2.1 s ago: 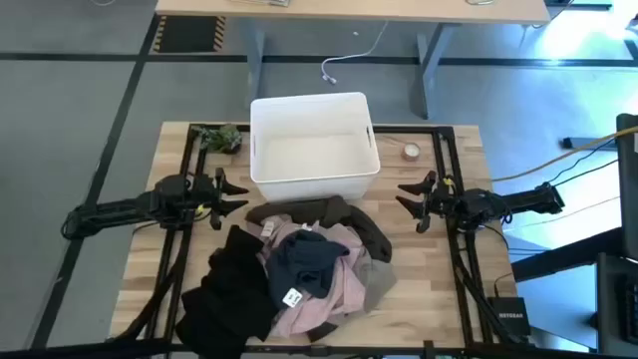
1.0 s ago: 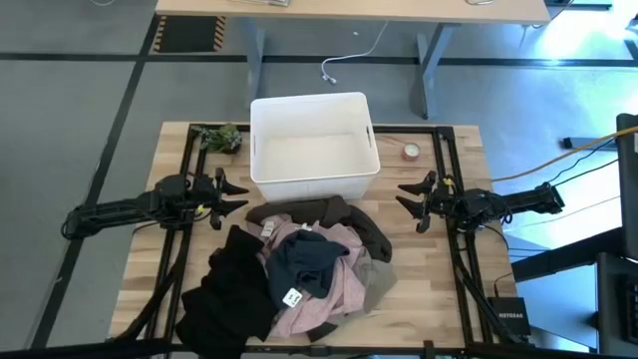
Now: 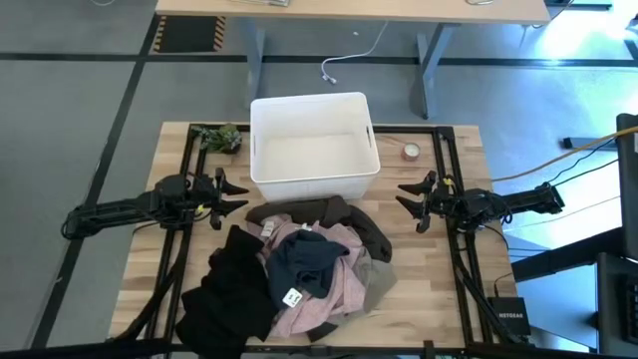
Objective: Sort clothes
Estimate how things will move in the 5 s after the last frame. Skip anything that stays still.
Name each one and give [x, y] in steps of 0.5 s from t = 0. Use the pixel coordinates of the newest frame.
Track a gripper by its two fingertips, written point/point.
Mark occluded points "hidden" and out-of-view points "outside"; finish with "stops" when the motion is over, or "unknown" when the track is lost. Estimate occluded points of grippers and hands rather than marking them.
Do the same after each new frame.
left gripper: [249, 190]/[249, 201] [248, 187]/[249, 198] [246, 182]/[247, 193] [243, 176]/[245, 188] stops
right gripper: [397, 185]/[395, 196] [397, 185]/[395, 196] [401, 180]/[399, 190] [408, 170]/[407, 178] [406, 173]/[410, 184] [342, 208]/[351, 230] [296, 257]/[302, 291] [297, 260]/[304, 292] [296, 265]/[303, 289] [301, 275]/[304, 283] [292, 272]/[294, 277]

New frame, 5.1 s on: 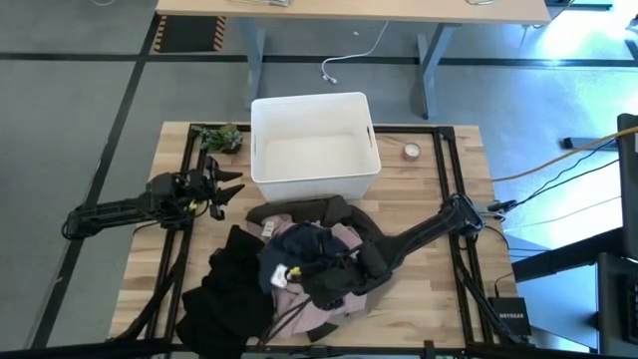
navy blue garment: [298, 254] [305, 199] [310, 153] [307, 142] [307, 165] stops
large black garment: [228, 298] [228, 298] [228, 298] [228, 298] [228, 298] [228, 298] [228, 298] [228, 298] [228, 298] [226, 297] [227, 281]
right gripper: [289, 270]/[291, 276] [302, 197]/[302, 203] [312, 136]/[310, 142] [306, 125]/[304, 131] [318, 135]/[305, 163] [296, 173]/[293, 201] [261, 243]/[265, 271] [246, 265]/[253, 290] [242, 270]/[248, 288] [239, 270]/[242, 279] [241, 235]/[242, 241]

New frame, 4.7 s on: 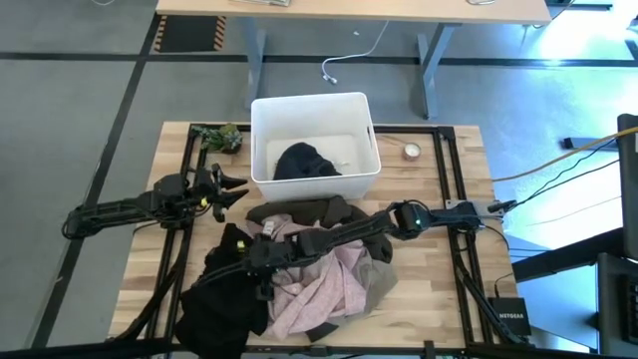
large black garment: [225, 296] [228, 270] [285, 189] [311, 157] [306, 175] [302, 191] [302, 190] [302, 189] [302, 189] [307, 175] [314, 151]
right gripper: [237, 268]/[239, 274] [244, 213]/[243, 219] [310, 123]/[307, 128] [320, 88]/[317, 93] [305, 118]/[295, 135] [298, 177]/[290, 201] [281, 226]/[286, 250] [276, 224]/[281, 245] [275, 229]/[278, 239] [286, 197]/[286, 203] [304, 143]/[303, 148]

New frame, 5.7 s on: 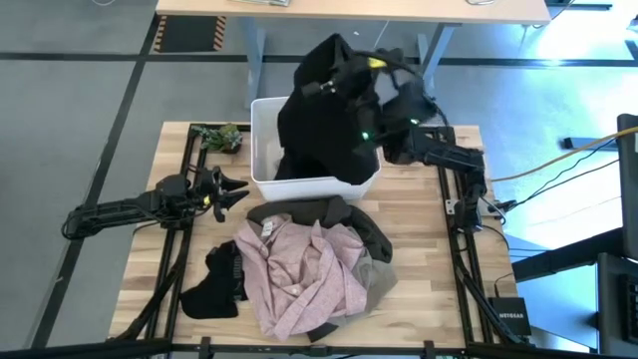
large black garment: [325, 118] [313, 135] [313, 155] [313, 163] stops
right gripper: [330, 66]/[326, 71] [299, 97]/[295, 104] [310, 133]/[301, 151] [306, 183]/[297, 207] [294, 237]/[290, 262] [304, 263]/[299, 284] [317, 281]/[310, 299] [290, 285]/[292, 309] [261, 272]/[259, 296] [240, 267]/[237, 289] [233, 254]/[230, 277]

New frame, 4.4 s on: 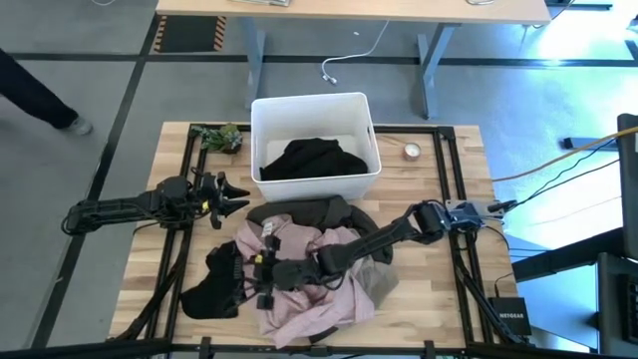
small black shorts: [216, 284] [216, 284] [216, 284] [216, 284] [216, 284] [224, 271] [235, 249] [251, 197] [302, 150] [318, 141] [312, 156]
right gripper: [242, 270]/[238, 292] [232, 252]/[230, 276] [237, 259]/[231, 280] [234, 265]/[231, 279] [231, 270]/[230, 279] [234, 254]/[234, 260] [240, 224]/[239, 230] [271, 164]/[268, 169] [296, 114]/[293, 119] [304, 132]/[299, 145] [300, 196]/[293, 221]

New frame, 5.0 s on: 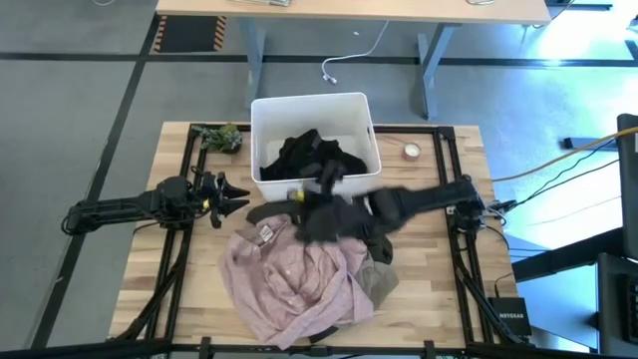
pink shirt: [296, 281] [296, 281] [295, 280] [294, 279] [293, 276] [293, 276] [296, 256] [301, 204] [306, 152] [311, 107] [304, 127]
right gripper: [300, 196]/[293, 221] [300, 231]/[297, 255] [301, 266]/[302, 289] [301, 282]/[303, 302] [302, 277]/[303, 289] [301, 280]/[302, 286] [302, 251]/[303, 257] [313, 177]/[312, 182] [323, 102]/[320, 108] [328, 67]/[324, 72] [301, 102]/[298, 108]

